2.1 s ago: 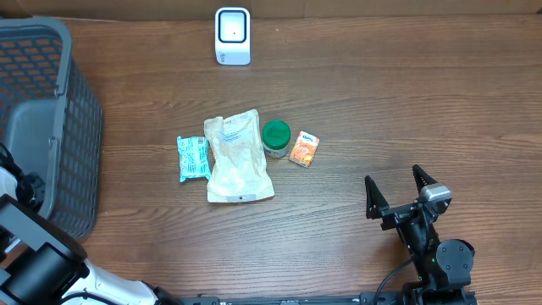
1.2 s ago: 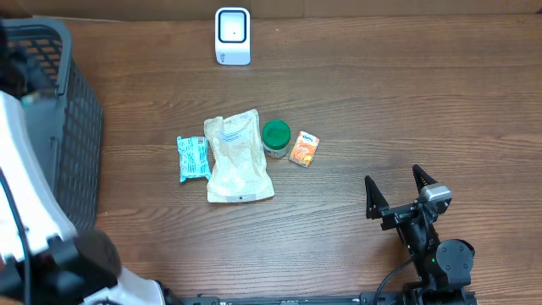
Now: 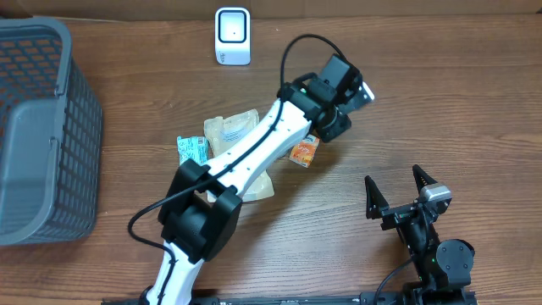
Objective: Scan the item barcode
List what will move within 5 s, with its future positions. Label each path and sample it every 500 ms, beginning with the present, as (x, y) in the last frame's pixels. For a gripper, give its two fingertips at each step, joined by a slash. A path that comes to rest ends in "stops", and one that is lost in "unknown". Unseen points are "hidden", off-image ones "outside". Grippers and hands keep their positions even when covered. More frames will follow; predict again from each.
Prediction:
teal tissue pack: hidden (348, 147) (347, 145) (346, 143) (346, 142) (346, 142) (346, 142) (346, 142) (345, 143) (344, 140) (344, 134)
robot's left gripper: (338, 114)/(338, 114) (348, 126)/(357, 139) (272, 39)/(313, 57) (74, 67)/(119, 44) (66, 80)/(110, 54) (90, 71)/(137, 55) stops
robot's right gripper: (369, 181)/(411, 168) (369, 181)/(411, 168) (369, 181)/(411, 168) (369, 181)/(411, 168) (370, 180)/(412, 167) (359, 187)/(397, 170) (358, 153)/(396, 143) (345, 147)/(372, 149) (353, 148)/(361, 150) (338, 156)/(343, 157) (356, 135)/(361, 136)

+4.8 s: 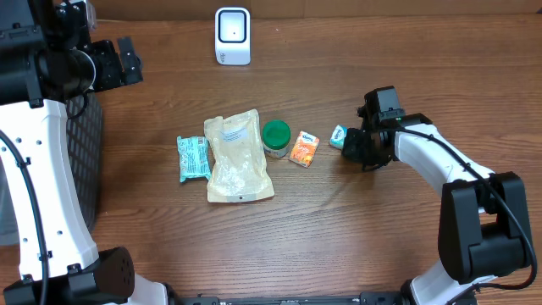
teal tissue pack: (344, 139) (345, 128) (346, 130) hidden (357, 135) (355, 133) (352, 131) (347, 131) (340, 124) (332, 103) (316, 98)
robot's right gripper: (346, 153)/(351, 154) (354, 119)/(359, 121) (324, 111)/(331, 114) (327, 134)/(338, 139) (357, 126)/(370, 133) (357, 140)/(367, 144) (355, 135)/(365, 139) (357, 135)/(357, 135) (341, 130)/(341, 130) (341, 115)/(341, 115) (323, 110)/(323, 110)

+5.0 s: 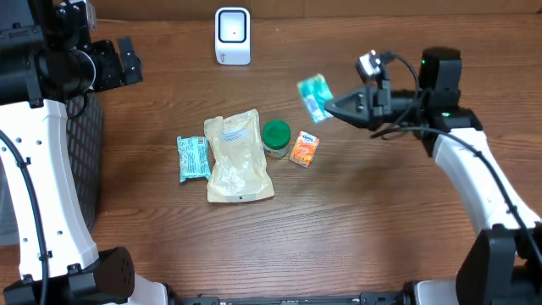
teal tissue pack: (316, 98) (268, 103) (285, 94) hidden hidden hidden hidden hidden (333, 31) (381, 54) (397, 91)
robot's right gripper: (323, 110)/(323, 110) (281, 117)/(281, 117) (298, 79)/(298, 79) (253, 7)/(253, 7) (246, 18)/(246, 18) (240, 26)/(240, 26) (240, 24)/(240, 24) (245, 10)/(245, 10) (336, 46)/(336, 46) (398, 72)/(398, 72) (404, 104)/(404, 104)

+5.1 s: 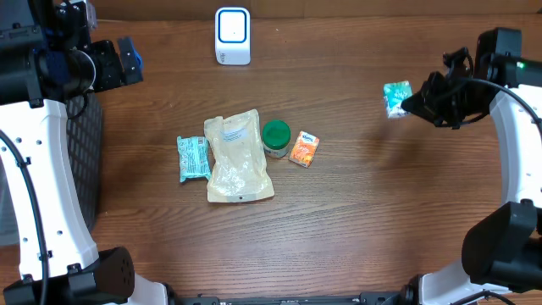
teal tissue pack: (398, 99) (398, 121) (398, 143) (399, 152) (399, 152) hidden (399, 152) hidden hidden hidden (399, 152)
orange tissue pack: (304, 149) (304, 149) (304, 149) (304, 149) (304, 149) (303, 148) (303, 147) (308, 136) (314, 125) (316, 126) (318, 141)
robot's right gripper: (405, 110)/(405, 110) (403, 133)/(403, 133) (401, 145)/(406, 149) (393, 122)/(409, 132) (321, 146)/(330, 149) (299, 166)/(302, 168) (300, 166)/(303, 168) (339, 125)/(343, 127) (309, 94)/(316, 96) (299, 107)/(309, 109) (299, 135)/(311, 137)

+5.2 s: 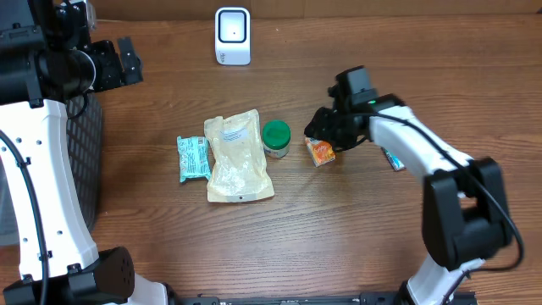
orange tissue pack: (319, 149) (319, 149) (319, 146) (320, 139) (321, 132) (321, 132) (321, 133) (319, 134) (321, 113) (319, 87) (316, 76)
robot's right gripper: (308, 133)/(321, 136) (307, 160)/(308, 160) (307, 169)/(307, 169) (333, 143)/(333, 143) (327, 121)/(333, 124) (326, 136)/(337, 141) (327, 138)/(335, 142) (325, 141)/(326, 141) (325, 127)/(325, 127) (328, 99)/(328, 99) (327, 93)/(327, 93)

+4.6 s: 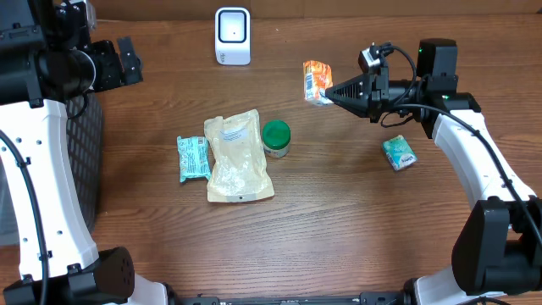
orange tissue pack: (318, 83) (315, 75) (292, 94) (274, 93) (268, 22) (247, 7) hidden hidden (263, 42) (321, 84) (365, 128)
robot's right gripper: (328, 98)/(328, 98) (325, 91)/(325, 91) (291, 102)/(291, 102) (288, 108)/(288, 108) (278, 32)/(278, 32) (252, 8)/(252, 8) (241, 33)/(241, 33) (242, 33)/(242, 33) (253, 26)/(253, 26) (340, 95)/(340, 95) (393, 140)/(394, 140)

